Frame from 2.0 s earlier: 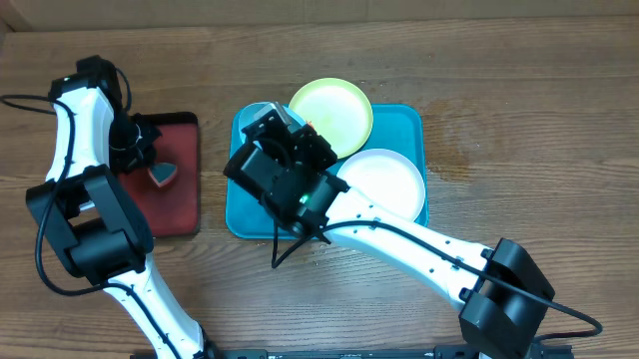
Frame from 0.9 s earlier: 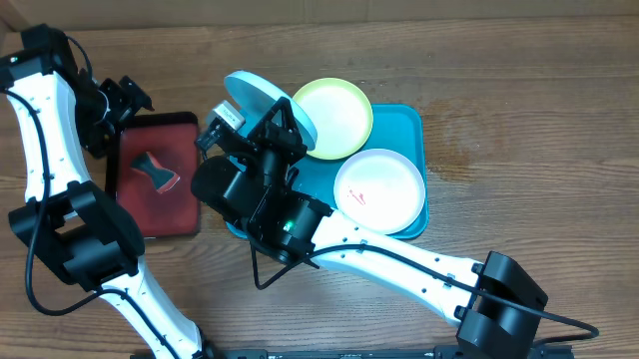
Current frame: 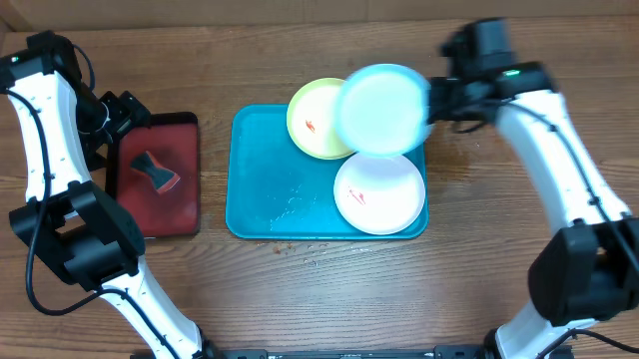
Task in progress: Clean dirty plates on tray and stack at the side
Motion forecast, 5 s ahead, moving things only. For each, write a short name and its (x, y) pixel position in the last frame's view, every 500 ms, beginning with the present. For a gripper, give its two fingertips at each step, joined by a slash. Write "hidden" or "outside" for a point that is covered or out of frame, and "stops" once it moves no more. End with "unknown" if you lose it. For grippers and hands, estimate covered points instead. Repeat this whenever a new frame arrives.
light blue plate: (382, 111) (469, 113) (483, 137) (479, 143) stops
yellow plate: (329, 119) (329, 119) (329, 119) (329, 119) (329, 119) (329, 119) (319, 126) (288, 150) (272, 167) stops
robot's left gripper: (112, 162)/(148, 127) (111, 160)/(146, 124) (110, 160)/(145, 124) (110, 160)/(146, 124) (128, 152)/(165, 118) (138, 150)/(177, 118) (143, 156)/(181, 126) (143, 157)/(181, 126) (143, 156)/(181, 126) (155, 164)/(187, 141) (152, 167)/(179, 150)
robot's right gripper: (433, 107)/(433, 107) (518, 127)/(518, 127) (523, 152)/(533, 158) (510, 115)/(536, 130) (383, 84)/(421, 80) (348, 112)/(380, 99) (356, 118)/(367, 112) (319, 147)/(323, 144) (302, 147)/(314, 140) (307, 151)/(315, 147) (315, 156)/(317, 155)

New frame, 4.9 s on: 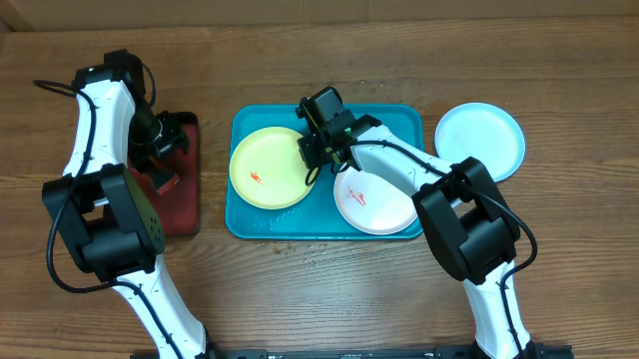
red and dark green sponge: (155, 172) (155, 172) (155, 172) (154, 173) (155, 174) (155, 172) (156, 172) (156, 172) (157, 173) (158, 169) (147, 151)
robot's left gripper: (158, 167)/(183, 151) (138, 168)/(169, 145) (132, 186)/(159, 161) (144, 171)/(146, 169) (146, 195)/(174, 170) (147, 186)/(174, 159) (135, 174)/(153, 158) (139, 190)/(172, 159) (160, 175)/(163, 172) (139, 183)/(171, 153) (154, 176)/(155, 176)

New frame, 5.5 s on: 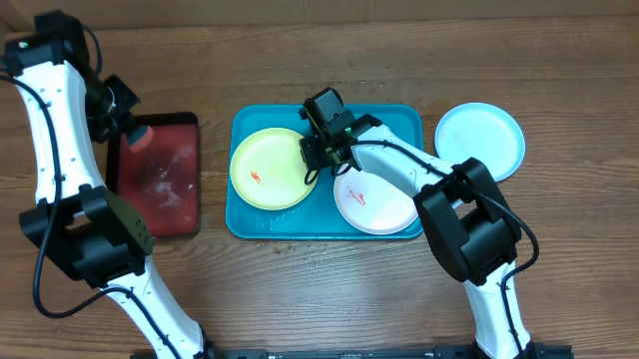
red and dark green sponge: (136, 133) (202, 153) (250, 161) (263, 162) (260, 164) (258, 167) (257, 174) (259, 183) (267, 183) (275, 182) (243, 178)
robot's left gripper: (130, 126)/(130, 126) (203, 160)/(203, 160) (255, 147)/(255, 147) (281, 160)/(281, 160) (259, 165)/(259, 165) (241, 165)/(241, 165) (286, 156)/(287, 156) (253, 179)/(253, 179) (266, 150)/(266, 150) (272, 178)/(273, 178) (231, 173)/(231, 173)

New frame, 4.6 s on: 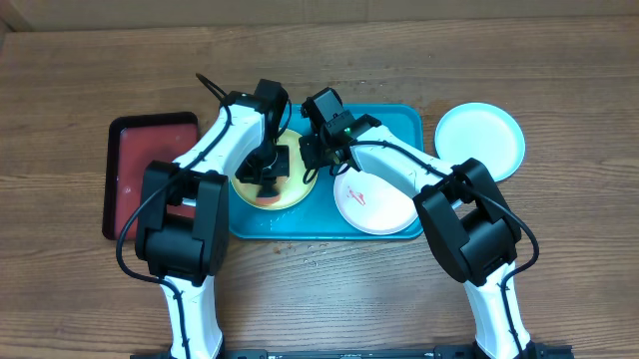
yellow plate: (273, 169) (273, 169) (273, 169) (273, 169) (273, 169) (282, 168) (293, 155) (306, 138) (318, 122) (367, 118) (425, 117)
red and dark green sponge: (268, 187) (233, 172) (186, 137) (158, 171) (168, 182) (162, 178) stops
robot's left gripper: (264, 181)/(264, 181) (227, 163)/(228, 163) (167, 128)/(168, 128) (153, 166)/(153, 166) (146, 176)/(162, 166) (115, 153)/(156, 127) stops
robot's right gripper: (317, 154)/(317, 154) (317, 155)/(318, 155) (317, 154)/(317, 154) (317, 154)/(317, 154) (317, 154)/(317, 154) (322, 155)/(322, 155) (351, 107)/(352, 107) (345, 102)/(345, 102) (343, 101)/(343, 101) (333, 112)/(334, 112) (444, 106)/(444, 106)

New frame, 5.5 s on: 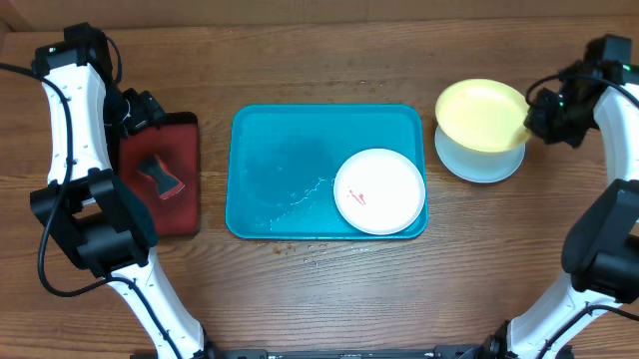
yellow plate: (483, 116) (482, 127) (481, 139) stops
white plate: (379, 191) (379, 191) (379, 191) (379, 191) (379, 191) (327, 179) (322, 179) stops
robot's left gripper: (115, 154)/(157, 126) (115, 154)/(157, 126) (115, 154)/(157, 126) (115, 154)/(157, 126) (115, 153)/(157, 126) (115, 154)/(157, 126) (115, 154)/(157, 126) (115, 154)/(157, 126) (114, 149)/(156, 122) (129, 151)/(168, 121) (140, 180)/(173, 151)
robot's right gripper: (530, 133)/(530, 133) (509, 146)/(529, 155) (409, 153)/(431, 147) (404, 171)/(422, 161) (410, 176)/(415, 173) (364, 165)/(368, 164) (365, 174)/(384, 170) (361, 172)/(367, 171) (356, 170)/(363, 169) stops

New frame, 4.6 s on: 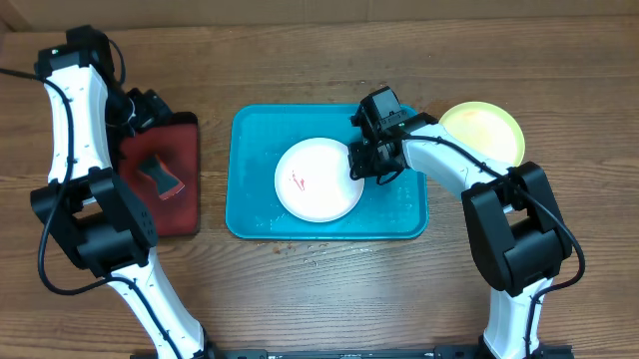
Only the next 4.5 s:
robot's left gripper: (127, 156)/(165, 125) (143, 179)/(173, 152) (153, 166)/(159, 160) (152, 199)/(177, 176) (150, 193)/(177, 169) (141, 177)/(175, 152) (157, 167)/(159, 165) (143, 192)/(179, 170) (160, 189)/(166, 185) (160, 199)/(179, 186)

